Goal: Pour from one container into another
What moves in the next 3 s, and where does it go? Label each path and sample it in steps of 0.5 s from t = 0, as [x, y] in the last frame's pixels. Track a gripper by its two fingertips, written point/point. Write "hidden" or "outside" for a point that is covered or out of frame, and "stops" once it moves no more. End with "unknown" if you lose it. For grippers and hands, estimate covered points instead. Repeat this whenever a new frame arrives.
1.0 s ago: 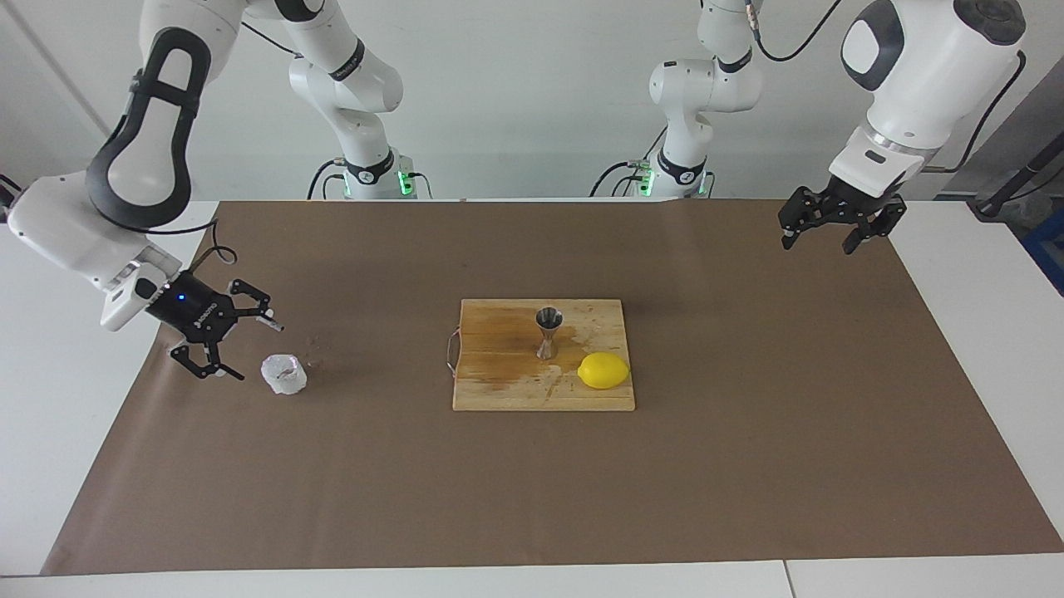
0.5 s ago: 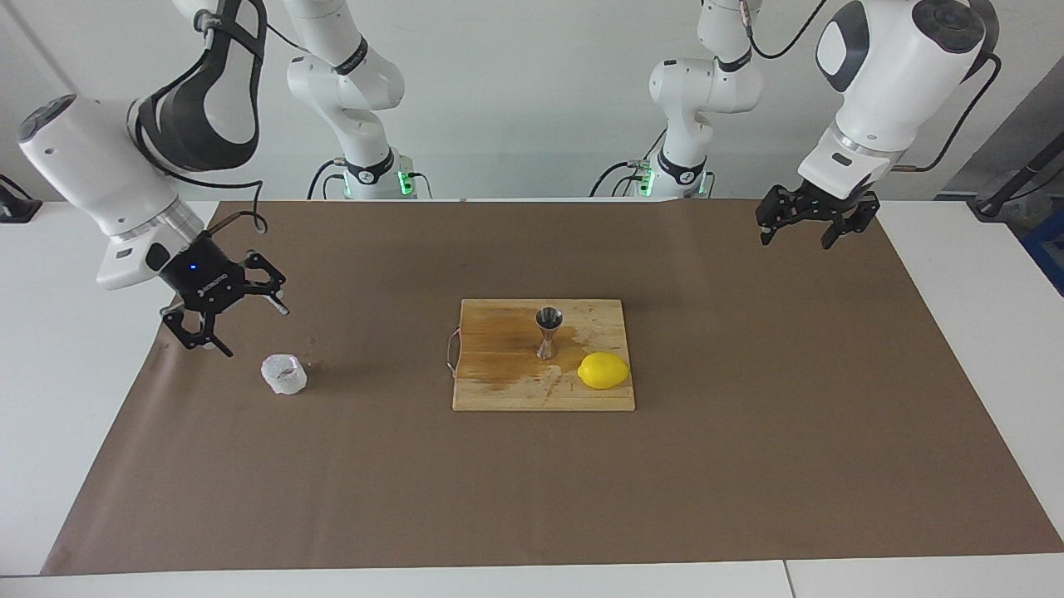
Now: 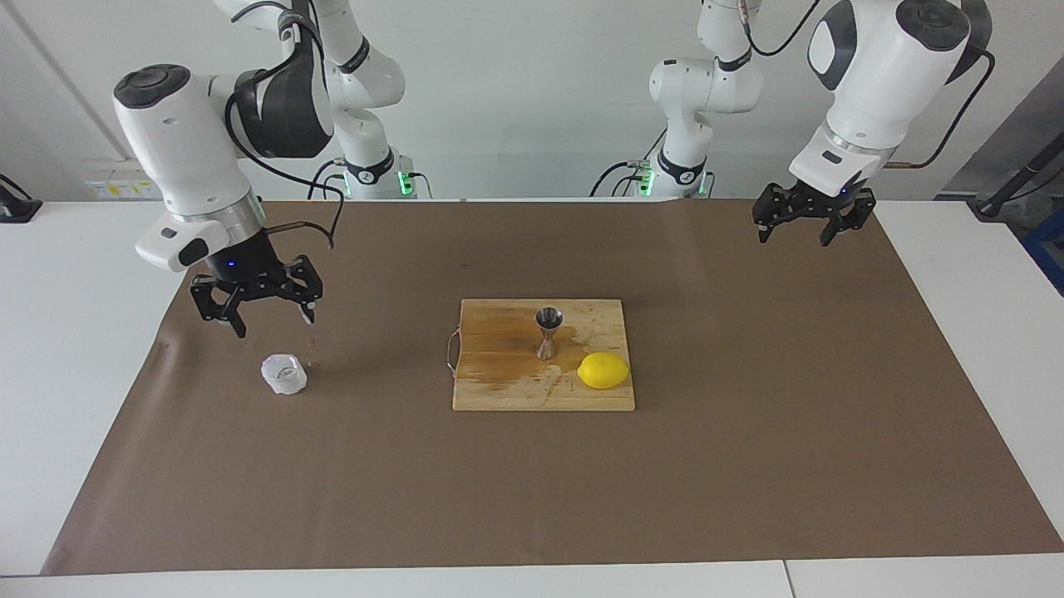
left gripper: [243, 337]/[311, 322] [215, 282]/[281, 280] [175, 225]/[243, 228] [169, 202]/[240, 207] [192, 195]/[264, 196] stops

